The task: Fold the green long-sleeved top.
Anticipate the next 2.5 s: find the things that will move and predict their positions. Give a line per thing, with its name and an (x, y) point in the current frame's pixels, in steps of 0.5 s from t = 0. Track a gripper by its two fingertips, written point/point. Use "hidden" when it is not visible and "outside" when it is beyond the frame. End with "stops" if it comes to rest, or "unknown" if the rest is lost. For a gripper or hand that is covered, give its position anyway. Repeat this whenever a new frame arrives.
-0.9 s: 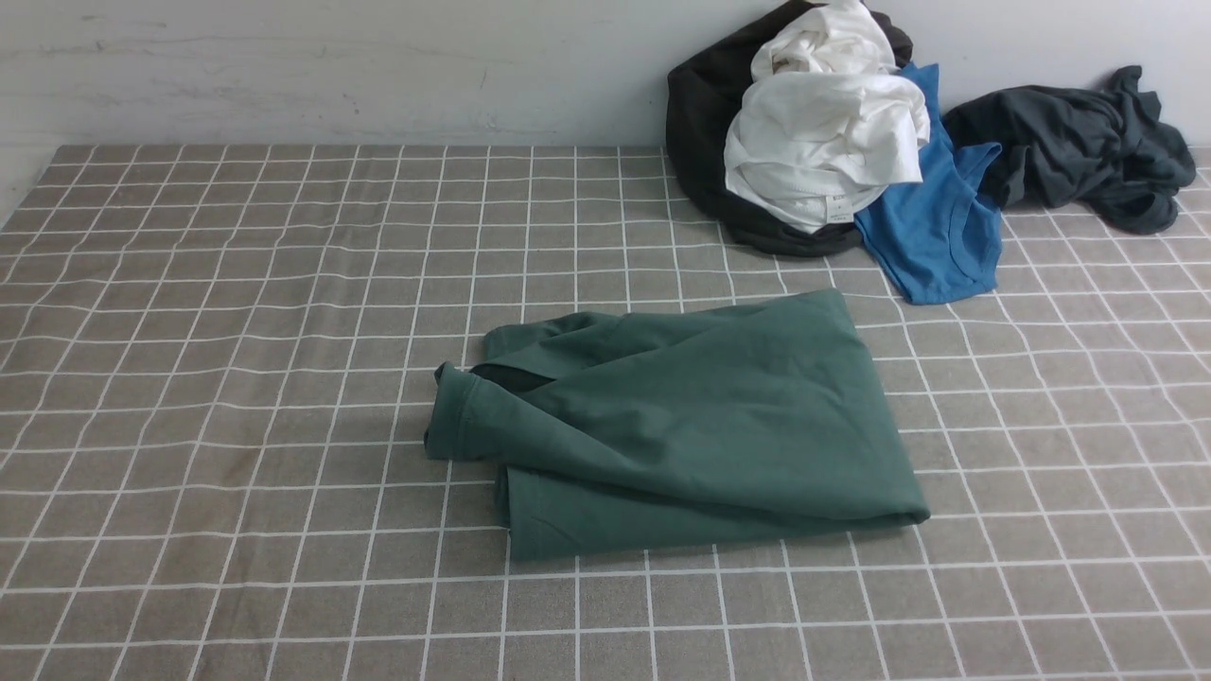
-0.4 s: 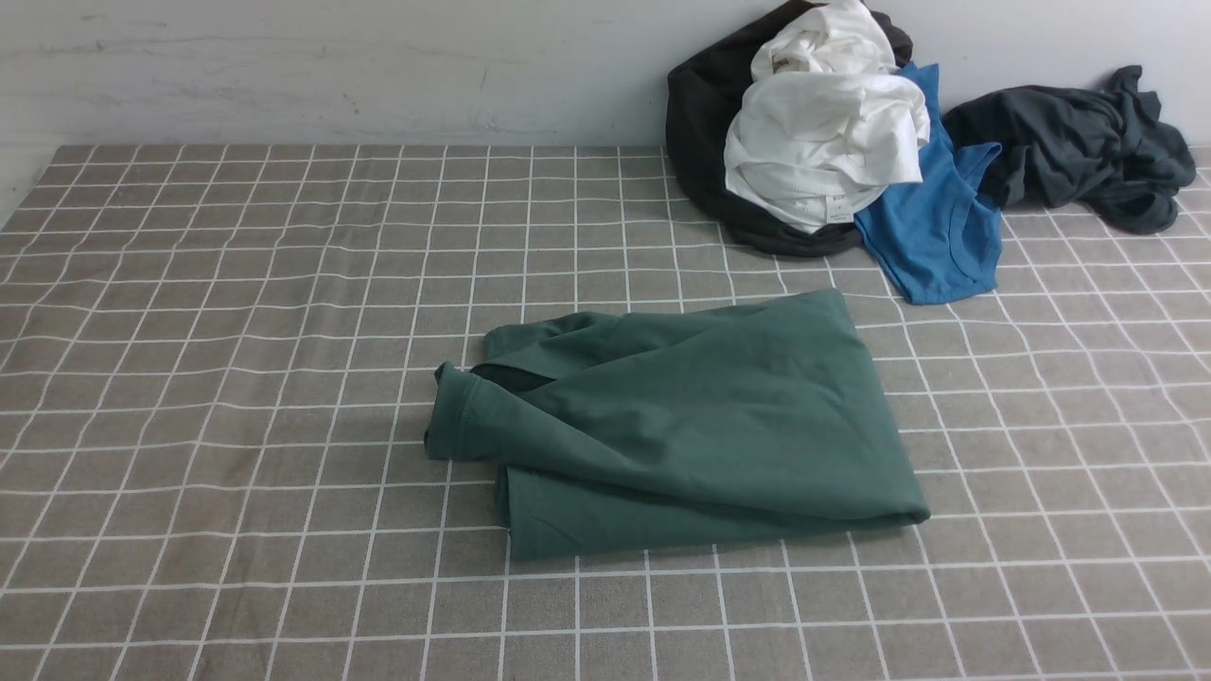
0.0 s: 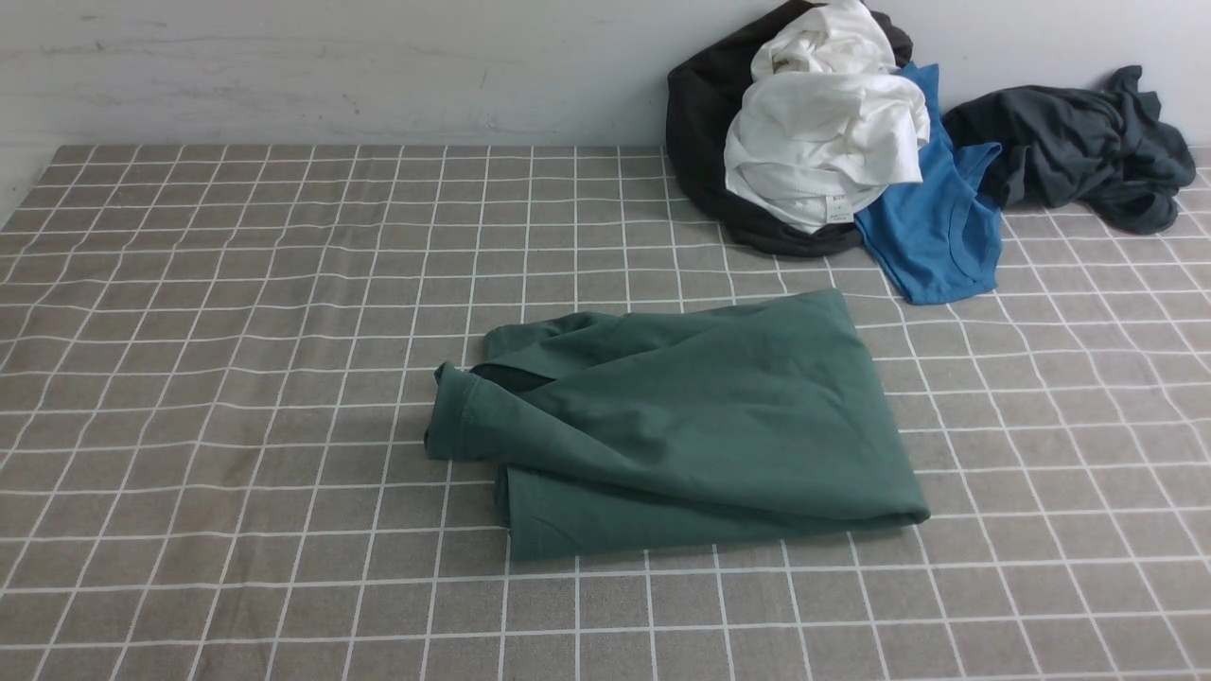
robot's left gripper: outside outside (10, 652)/(10, 652) outside stops

